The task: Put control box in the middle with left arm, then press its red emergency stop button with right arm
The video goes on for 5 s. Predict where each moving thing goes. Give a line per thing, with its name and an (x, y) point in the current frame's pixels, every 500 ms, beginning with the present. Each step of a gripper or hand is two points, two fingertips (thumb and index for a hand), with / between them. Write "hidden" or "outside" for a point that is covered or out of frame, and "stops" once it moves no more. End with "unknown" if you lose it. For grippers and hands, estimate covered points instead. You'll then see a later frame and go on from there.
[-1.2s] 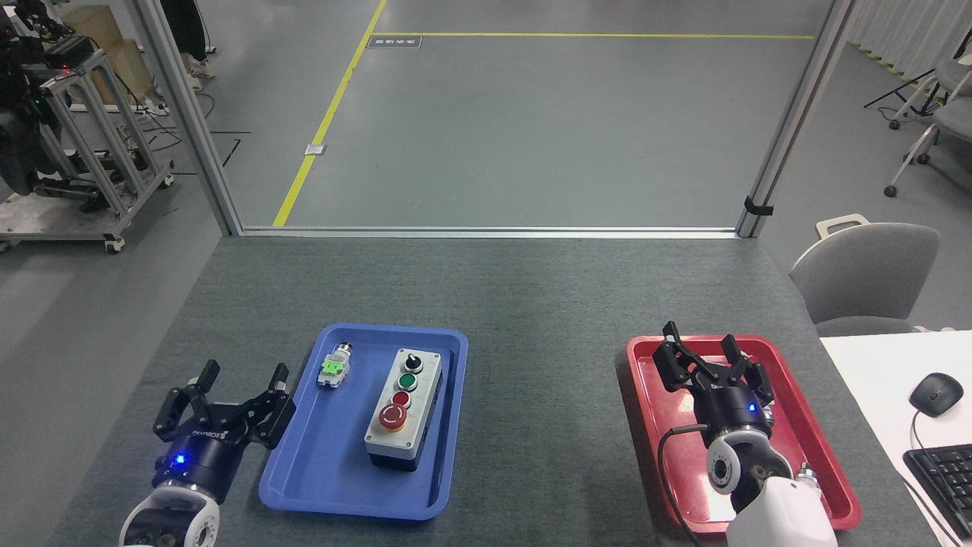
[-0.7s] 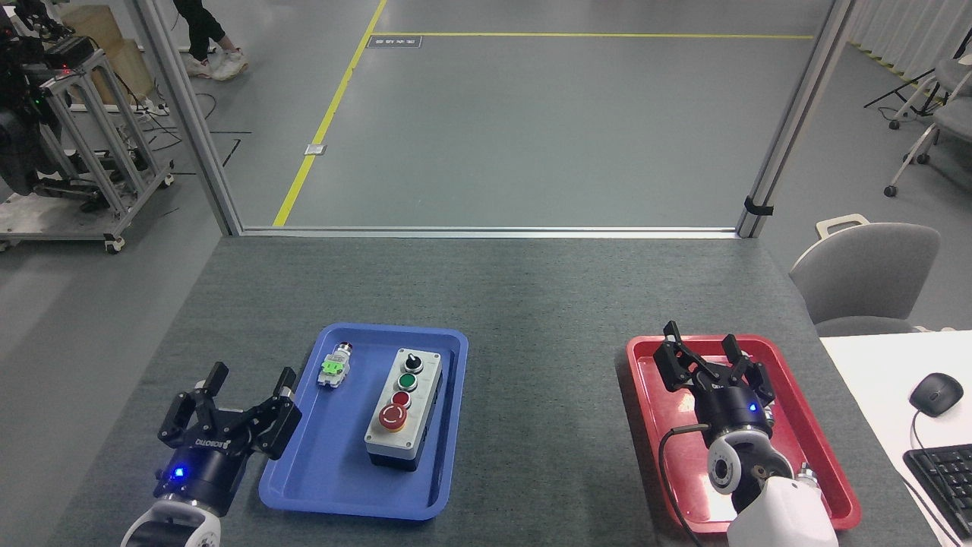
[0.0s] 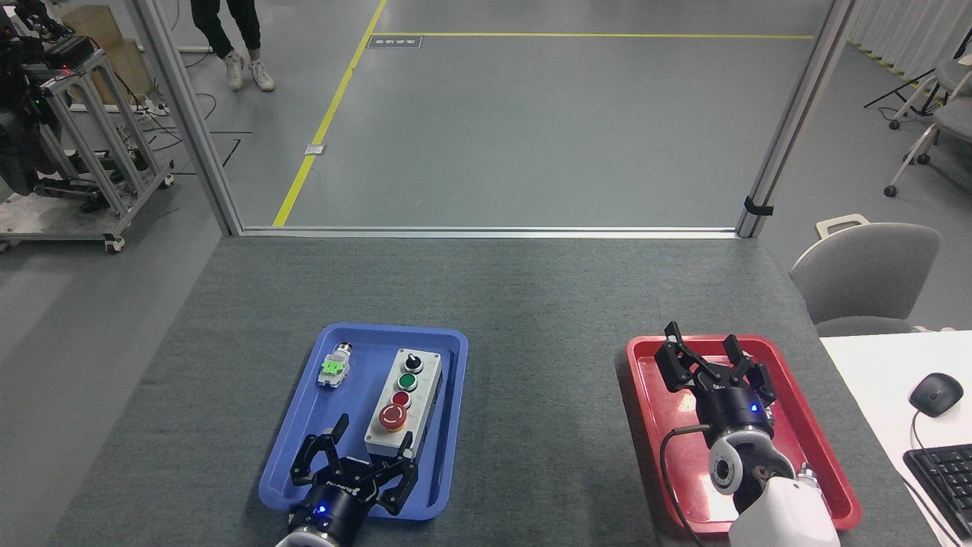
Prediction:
grey control box with buttons: (404, 407) (404, 407) (404, 407) (404, 403) (402, 390) (416, 367) (478, 367) (538, 411) (546, 425) (550, 440) (550, 441)
left robot hand: (409, 436)/(345, 418) (415, 436)/(352, 420) (421, 434)/(360, 420) (421, 431)/(360, 418) (419, 425)/(356, 413) (433, 406)/(368, 396) (493, 413)/(426, 395) (552, 462)/(485, 428) (536, 463)/(470, 430) (470, 446)/(408, 420) (368, 368)/(304, 364)
right robot hand: (673, 325)/(731, 339) (672, 326)/(730, 339) (671, 327)/(729, 340) (672, 326)/(730, 340) (673, 325)/(731, 339) (674, 325)/(732, 339) (673, 326)/(733, 339) (674, 327)/(734, 340) (674, 324)/(729, 335) (673, 316)/(717, 321) (564, 457)/(553, 395)
robot's left gripper: (346, 415)/(405, 430) (355, 422)/(412, 435) (361, 424)/(417, 436) (361, 410)/(415, 421) (395, 405)/(395, 405) (394, 373)/(394, 373) (482, 376)/(482, 376) (524, 434)/(524, 434) (520, 430)/(576, 459) (409, 417)/(466, 438) (301, 359)/(359, 360)
robot's right gripper: (725, 335)/(671, 325) (725, 335)/(671, 325) (724, 336)/(670, 325) (723, 336)/(669, 325) (726, 336)/(671, 325) (726, 336)/(672, 325) (726, 336)/(672, 325) (728, 336)/(674, 325) (731, 336)/(677, 325) (688, 313)/(688, 313) (544, 396)/(544, 396)

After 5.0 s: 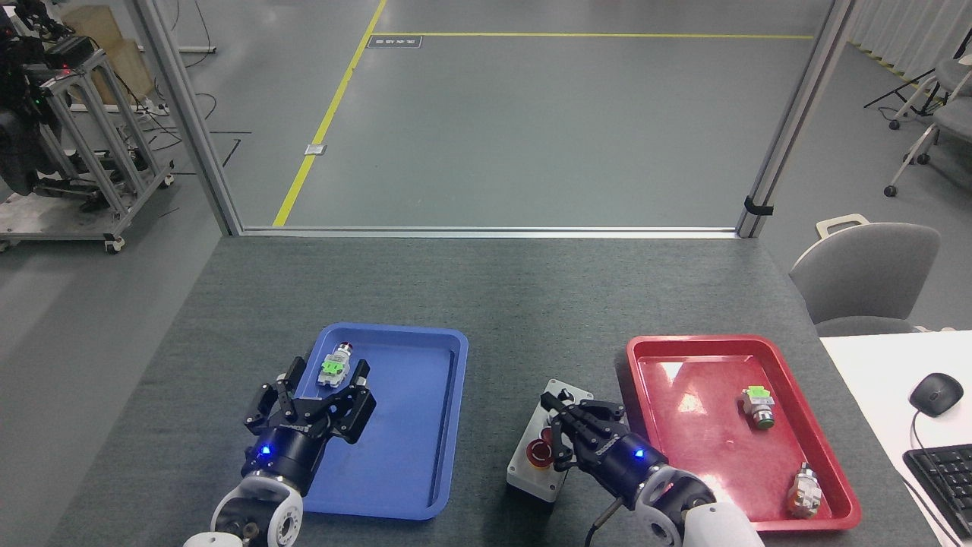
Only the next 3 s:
left robot hand: (363, 365)/(299, 362) (337, 343)/(273, 346) (319, 346)/(257, 352) (305, 337)/(243, 345) (307, 324)/(244, 332) (308, 318)/(244, 325) (305, 313)/(241, 321)
right robot hand: (559, 463)/(545, 398) (530, 482)/(515, 416) (526, 483)/(513, 416) (626, 333)/(680, 329) (672, 340)/(739, 350) (671, 347)/(740, 358) (674, 366)/(744, 375)
robot's left gripper: (298, 357)/(356, 358) (274, 345)/(331, 339) (256, 350)/(313, 343) (243, 343)/(301, 334) (243, 320)/(301, 312) stops
robot's right gripper: (540, 400)/(540, 400) (512, 419)/(512, 419) (539, 412)/(495, 444) (676, 329)/(619, 333) (739, 347)/(678, 340) (732, 354)/(669, 347) (738, 369)/(673, 363)

